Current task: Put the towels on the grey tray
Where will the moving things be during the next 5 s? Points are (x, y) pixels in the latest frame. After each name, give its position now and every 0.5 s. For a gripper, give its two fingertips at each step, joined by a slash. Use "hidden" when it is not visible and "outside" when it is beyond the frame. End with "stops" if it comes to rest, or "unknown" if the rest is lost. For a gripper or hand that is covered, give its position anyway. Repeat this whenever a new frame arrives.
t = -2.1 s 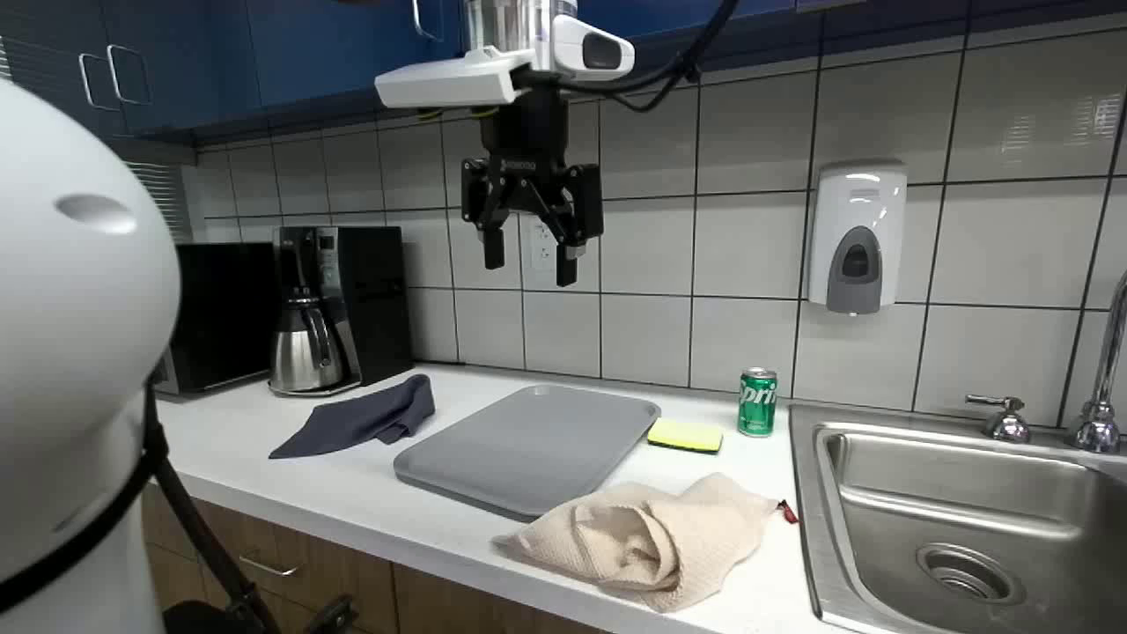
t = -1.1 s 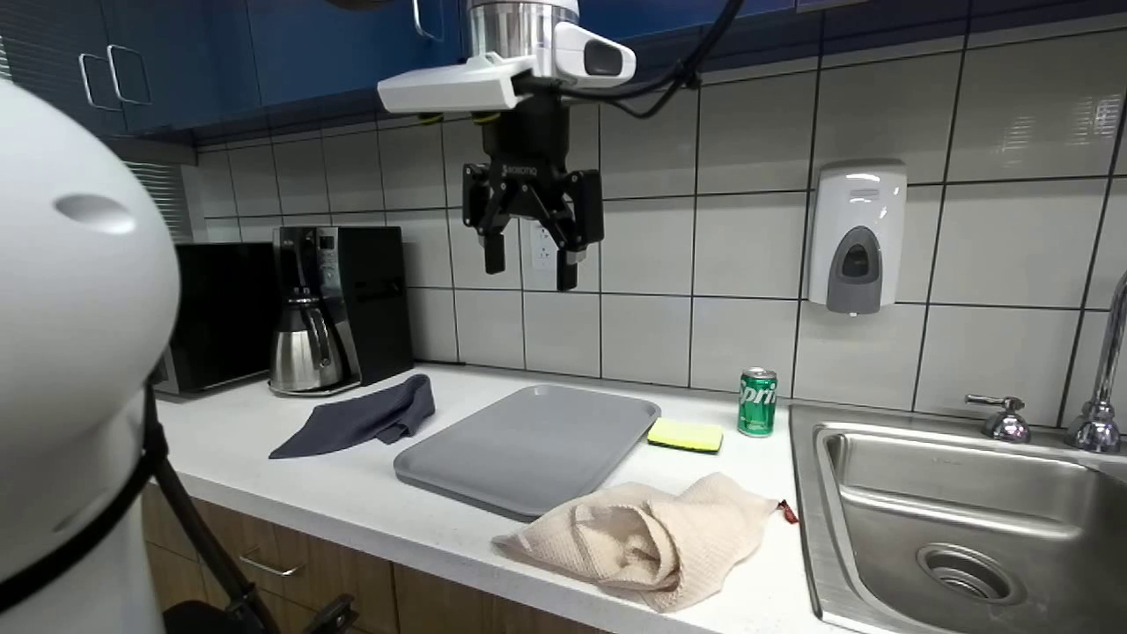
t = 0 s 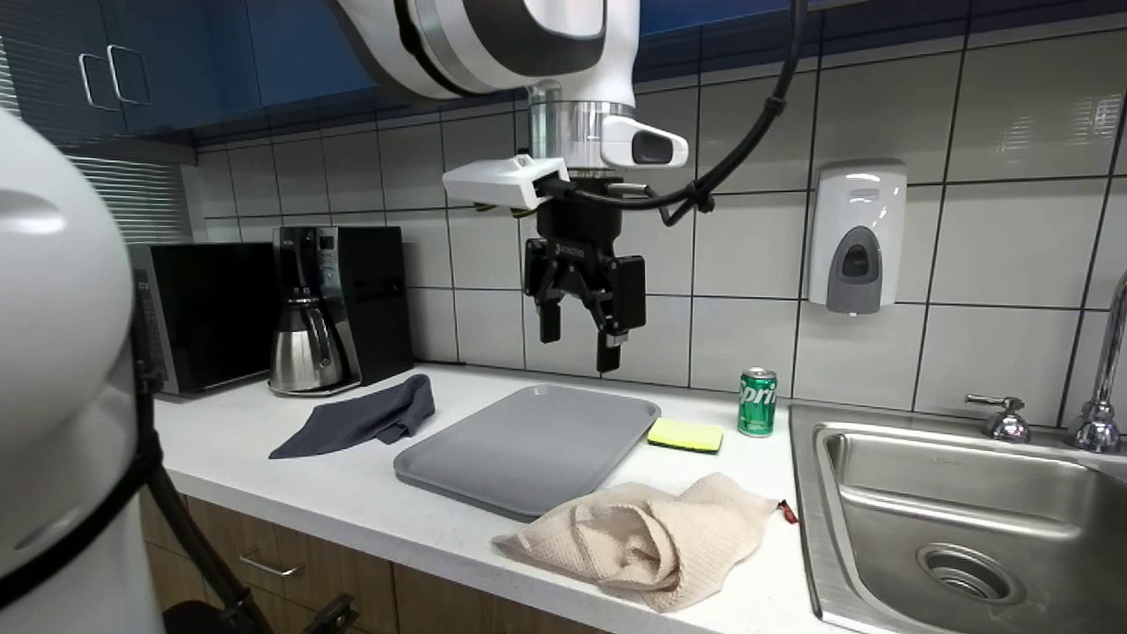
beige towel: (641, 541) (641, 541) (641, 541) (641, 541) (641, 541) (641, 541) (641, 541) (641, 540) (641, 535) (638, 513) (626, 463)
gripper: (610, 369)/(552, 344) (629, 417)/(575, 385) (653, 457)/(601, 420) (669, 493)/(619, 453) (667, 529)/(621, 487) (670, 560)/(624, 515) (678, 576)/(631, 530) (666, 569)/(639, 542) (654, 560)/(649, 555) (653, 522)/(648, 517) (639, 435)/(633, 432)

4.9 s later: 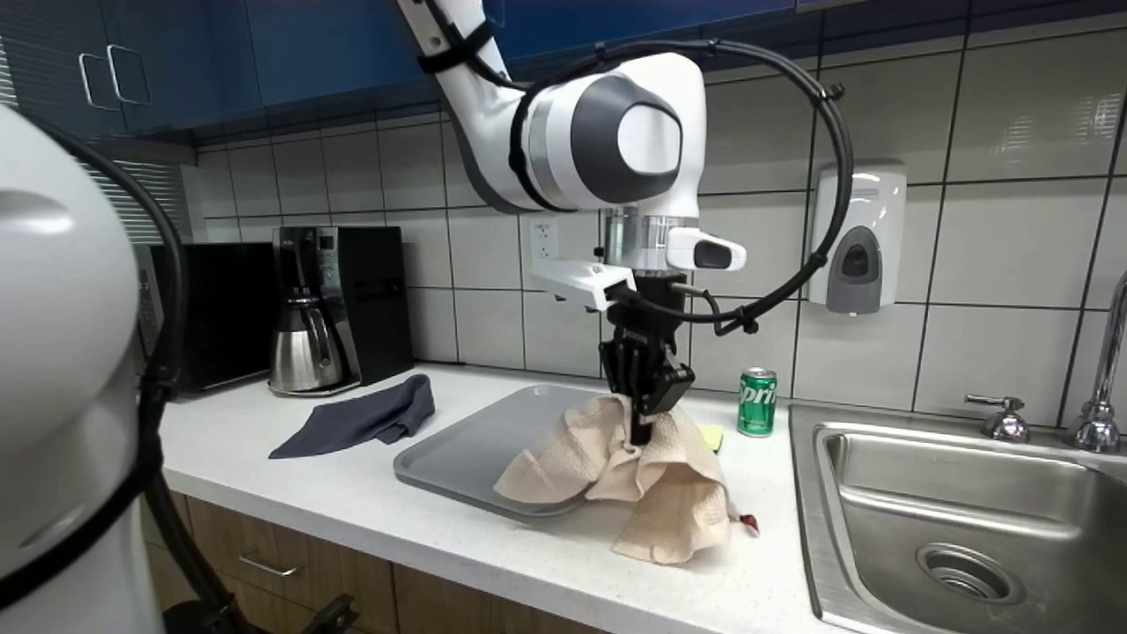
beige towel: (630, 470) (597, 413) (568, 371) (552, 364) (547, 388) (554, 404) (552, 423) (554, 435) (559, 447) stops
gripper: (642, 446)/(636, 442) (617, 375)/(611, 373) (588, 341)/(582, 339) (567, 330)/(561, 328) (566, 359)/(560, 357) (569, 372)/(563, 370) (561, 395)/(555, 394) (562, 420)/(557, 418) (567, 432)/(550, 427) (565, 409)/(517, 396) (545, 379)/(489, 366)

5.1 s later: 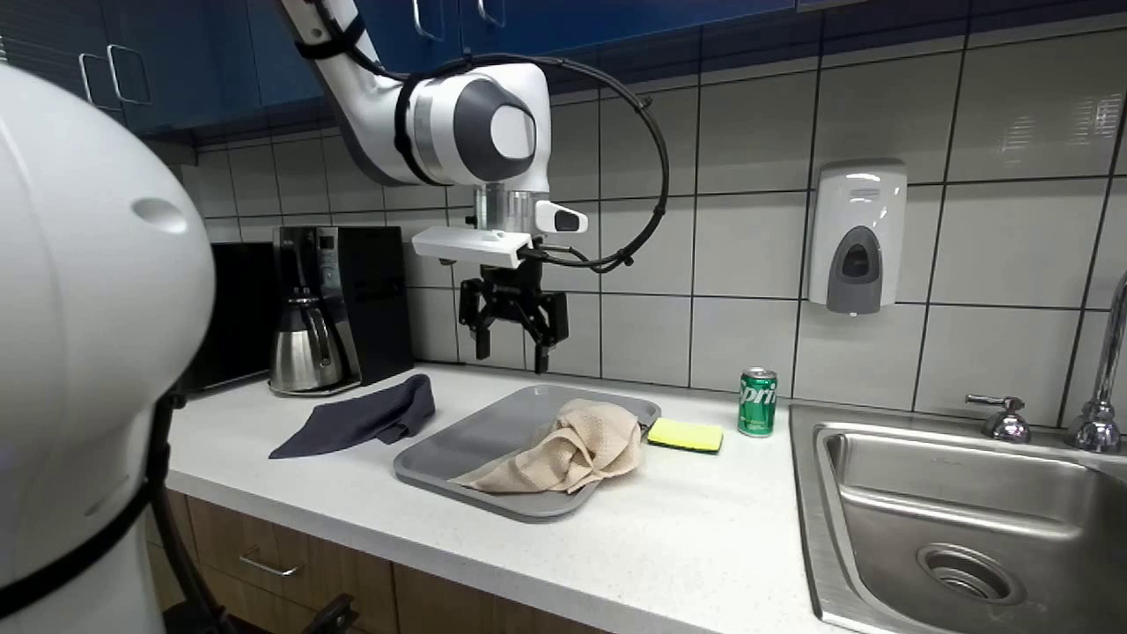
gripper: (541, 371)/(485, 359) (524, 359)/(465, 350) (506, 361)/(449, 354) (480, 355)/(425, 349) (452, 349)/(399, 342) (432, 351)/(383, 344) (435, 368)/(388, 362) (435, 388)/(388, 381) (432, 399)/(386, 393) (430, 411)/(384, 405) (421, 407)/(387, 403)

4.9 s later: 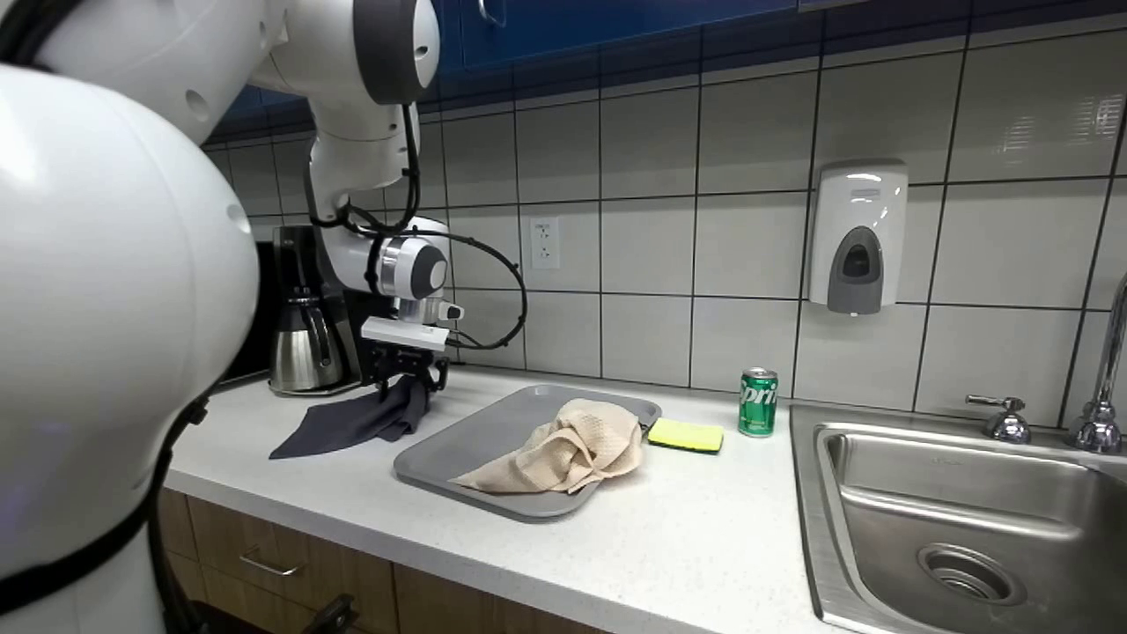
dark navy towel: (359, 419) (354, 421) (357, 418) (362, 412) (373, 390) (369, 382) (388, 373) (389, 370) (411, 376) (439, 383) (466, 390)
gripper: (425, 406)/(385, 401) (409, 409)/(395, 407) (405, 403)/(400, 402) (403, 385)/(398, 385) (405, 358)/(400, 357) (398, 348)/(394, 347) (416, 335)/(411, 335) (418, 330)/(414, 329) (431, 332)/(426, 331) (475, 335)/(470, 335) (503, 347)/(498, 347)

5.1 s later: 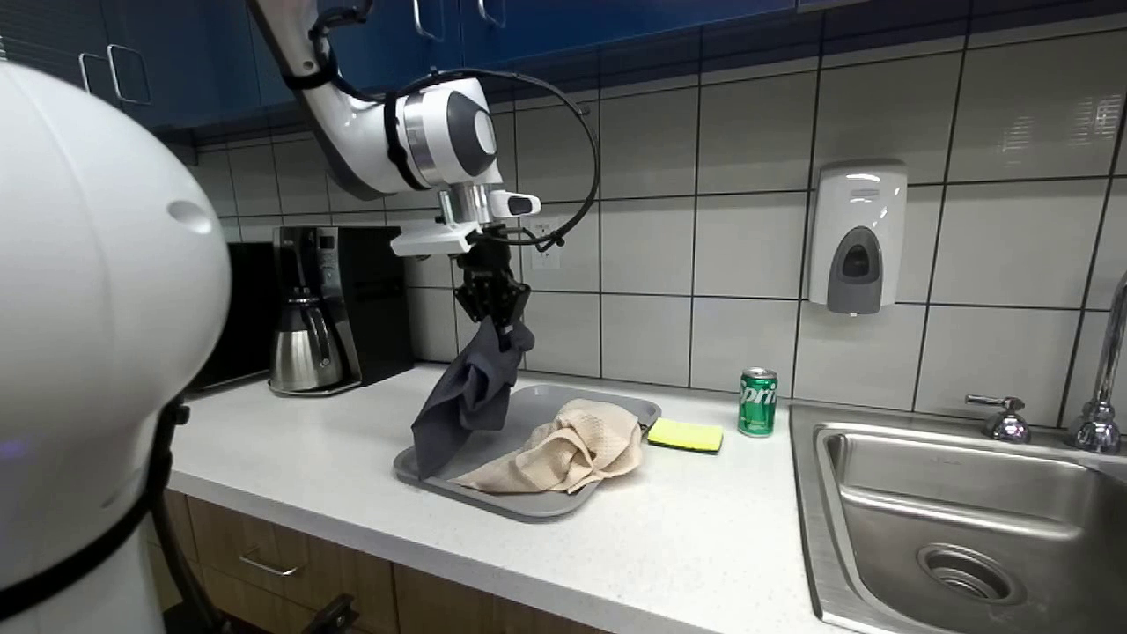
dark navy towel: (470, 391) (472, 398) (469, 408) (460, 425) (463, 432) stops
gripper: (505, 349)/(500, 349) (511, 357)/(506, 357) (506, 376)/(501, 376) (492, 401)/(488, 400) (500, 408)/(490, 406) (503, 389)/(471, 384) (504, 367)/(465, 362) (492, 359)/(454, 354) (481, 349)/(443, 343) (480, 343)/(435, 333) (500, 332)/(445, 325)

